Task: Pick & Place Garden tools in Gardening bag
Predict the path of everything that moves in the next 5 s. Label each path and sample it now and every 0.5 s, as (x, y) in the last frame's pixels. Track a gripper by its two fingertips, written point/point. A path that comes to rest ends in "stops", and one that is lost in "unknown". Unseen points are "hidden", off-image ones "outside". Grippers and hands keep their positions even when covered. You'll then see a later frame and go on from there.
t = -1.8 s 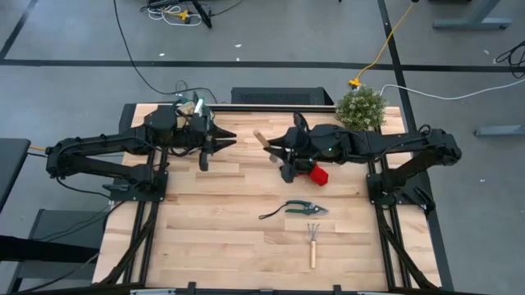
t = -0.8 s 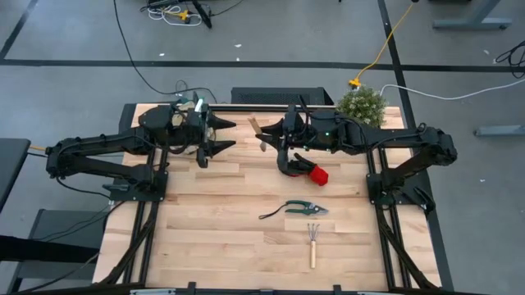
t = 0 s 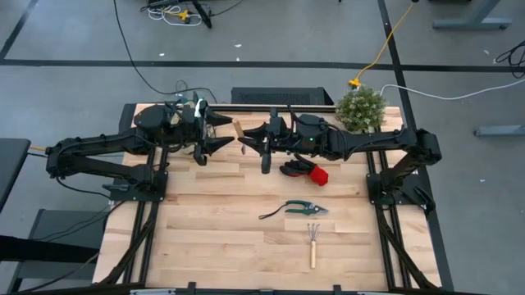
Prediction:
wooden-handled trowel: (240, 137) (241, 135) (241, 134) (241, 135) (241, 136) (241, 136) (241, 136) (241, 136) (235, 128) (229, 121) (223, 113)
robot's left gripper: (235, 120)/(234, 138) (239, 118)/(239, 135) (245, 117)/(244, 133) (246, 120)/(245, 133) (246, 124)/(245, 131) (246, 125)/(245, 130) (246, 125)/(246, 130) (246, 126)/(246, 130) (246, 124)/(246, 129) (237, 113)/(238, 118) (228, 107)/(229, 110)
robot's right gripper: (239, 137)/(240, 133) (239, 136)/(240, 132) (239, 136)/(240, 132) (239, 136)/(240, 132) (239, 136)/(240, 132) (239, 136)/(240, 132) (239, 138)/(241, 130) (241, 142)/(244, 129) (257, 138)/(259, 130) (285, 120)/(286, 119) (300, 113)/(300, 113)

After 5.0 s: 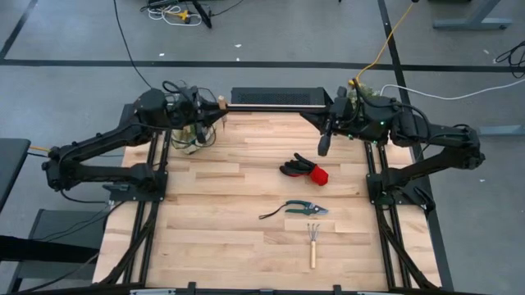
wooden-handled trowel: (223, 113) (205, 115) (187, 117) (183, 113) (184, 109) (184, 104) (187, 109) (187, 116) (187, 119) stops
robot's left gripper: (228, 107)/(229, 110) (205, 111)/(206, 115) (187, 108)/(189, 112) (189, 101)/(192, 104) (189, 94)/(192, 96) (186, 92)/(190, 94) (186, 101)/(190, 102) (186, 108)/(189, 109) (184, 109)/(190, 111) (188, 111)/(196, 114) (203, 111)/(206, 113)

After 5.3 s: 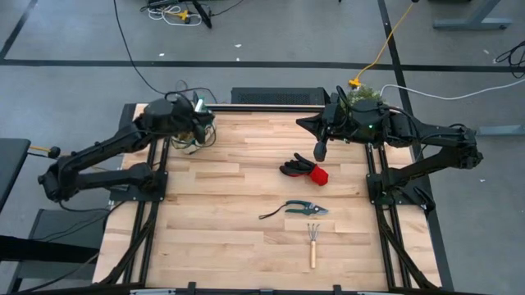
robot's left gripper: (212, 115)/(214, 117) (224, 128)/(224, 129) (227, 137)/(227, 138) stops
robot's right gripper: (296, 122)/(296, 122) (299, 127)/(299, 127) (303, 133)/(304, 131) (296, 145)/(300, 134) (293, 152)/(297, 138) (294, 187)/(292, 173) (296, 190)/(295, 188) (310, 213)/(310, 213) (324, 229)/(324, 229) (321, 241)/(321, 241) (324, 249)/(324, 249)

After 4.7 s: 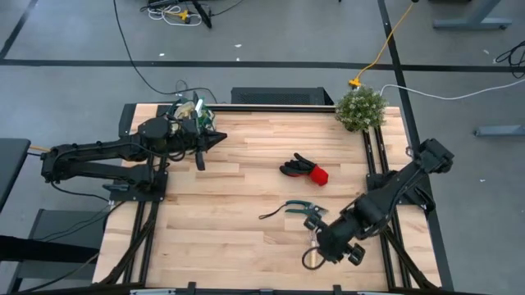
wooden-handled hand rake: (313, 246) (313, 246) (313, 246) (313, 246) (313, 246) (313, 246) (313, 246) (313, 246) (313, 246) (312, 243) (303, 220)
robot's right gripper: (321, 247)/(321, 247) (321, 246)/(321, 246) (320, 247)/(316, 246) (320, 252)/(309, 247) (319, 254)/(308, 250) (318, 256)/(307, 252) (318, 257)/(307, 252) (317, 256)/(310, 253) (315, 256)/(311, 255) (305, 252)/(302, 249) (295, 233)/(293, 229)

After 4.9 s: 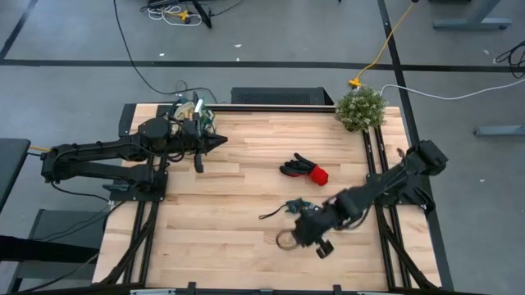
wooden-handled hand rake: (305, 224) (291, 196) (279, 170) (272, 153) (271, 146) stops
robot's left gripper: (227, 139)/(227, 139) (227, 139)/(227, 139) (227, 140)/(227, 140) (227, 139)/(227, 139) (231, 136)/(231, 136) (244, 132)/(244, 133) (252, 129)/(251, 134) (256, 127)/(254, 140) (256, 124)/(254, 138) (256, 120)/(254, 135) (264, 121)/(263, 136)
robot's right gripper: (297, 238)/(294, 234) (287, 200)/(286, 196) (269, 169)/(270, 165) (266, 149)/(267, 145) (266, 140)/(267, 136) stops

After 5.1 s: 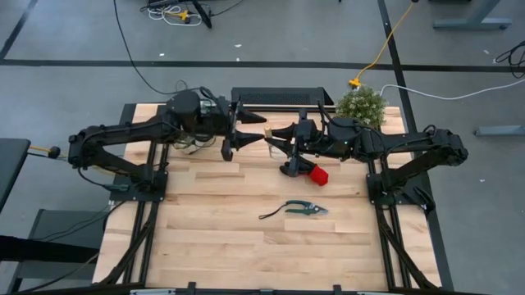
wooden-handled hand rake: (271, 143) (271, 142) (271, 142) (271, 142) (270, 143) (270, 143) (270, 143) (257, 132) (251, 134) (240, 135) (227, 134)
robot's left gripper: (266, 121)/(264, 137) (272, 126)/(270, 142) (276, 128)/(274, 143) (276, 127)/(275, 139) (276, 130)/(275, 136) (275, 130)/(275, 136) (275, 131)/(275, 136) (262, 118)/(262, 124) (260, 117)/(260, 121) (244, 120)/(244, 125) (228, 119)/(229, 123)
robot's right gripper: (265, 138)/(266, 133) (265, 137)/(266, 133) (265, 138)/(266, 133) (265, 138)/(266, 133) (265, 138)/(266, 133) (265, 138)/(266, 133) (264, 140)/(267, 131) (272, 139)/(275, 127) (274, 140)/(275, 139) (283, 141)/(283, 141) (304, 143)/(304, 143)

